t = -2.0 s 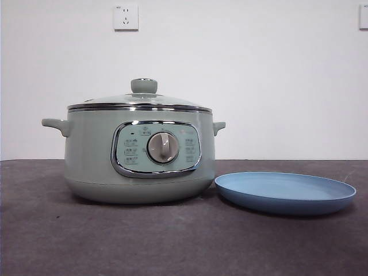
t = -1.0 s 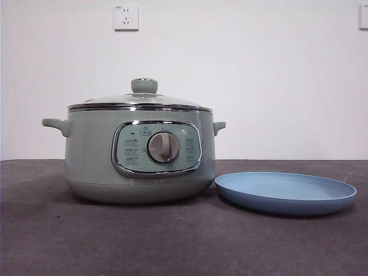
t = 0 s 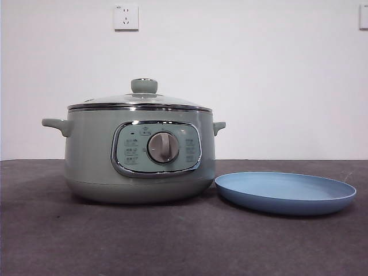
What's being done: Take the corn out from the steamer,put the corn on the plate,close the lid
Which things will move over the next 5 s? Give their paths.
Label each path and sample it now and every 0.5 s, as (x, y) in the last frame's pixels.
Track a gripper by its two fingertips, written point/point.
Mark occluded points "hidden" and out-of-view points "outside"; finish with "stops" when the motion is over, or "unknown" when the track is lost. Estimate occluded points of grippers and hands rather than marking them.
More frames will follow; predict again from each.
glass lid with green knob: (140, 100) (140, 100) (140, 100) (140, 100) (140, 100) (140, 100) (140, 99) (140, 95) (122, 34) hidden hidden
left gripper: outside outside (90, 9)/(123, 2) (119, 66)/(155, 52) (130, 90)/(168, 83) (127, 94)/(164, 94) (135, 91)/(161, 91) (134, 85)/(160, 85) outside outside outside
right gripper: outside outside outside outside outside outside outside outside outside (230, 0)/(272, 28) (177, 28)/(223, 55)

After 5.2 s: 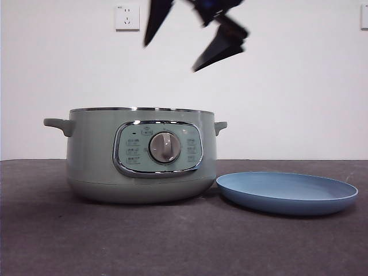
glass lid with green knob: hidden hidden hidden hidden hidden hidden hidden (66, 1) (104, 32) (138, 68) (143, 88)
yellow corn: hidden hidden hidden hidden (250, 16) (288, 113) (285, 182) (285, 185) stops
left gripper: outside outside outside outside outside outside outside outside (114, 19)/(142, 18) (132, 52)/(159, 51) (137, 77)/(163, 77)
right gripper: (145, 45)/(193, 71) (123, 132)/(176, 137) (125, 156)/(157, 159) (129, 144)/(154, 147) outside (263, 112)/(286, 107) (262, 178)/(286, 176) (256, 150)/(299, 156) (287, 50)/(343, 71) outside outside

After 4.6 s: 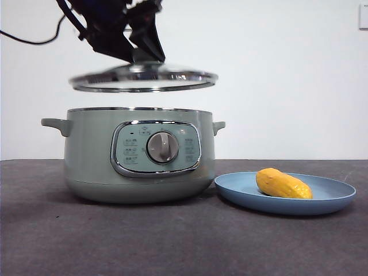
glass lid with green knob: (144, 75) (142, 91) (141, 99) stops
left gripper: (137, 62)/(164, 61) (136, 82)/(162, 81) (136, 91)/(162, 91) (135, 92)/(162, 92) (134, 92)/(162, 91) (130, 87)/(167, 83) (103, 38)/(142, 24) outside outside outside outside

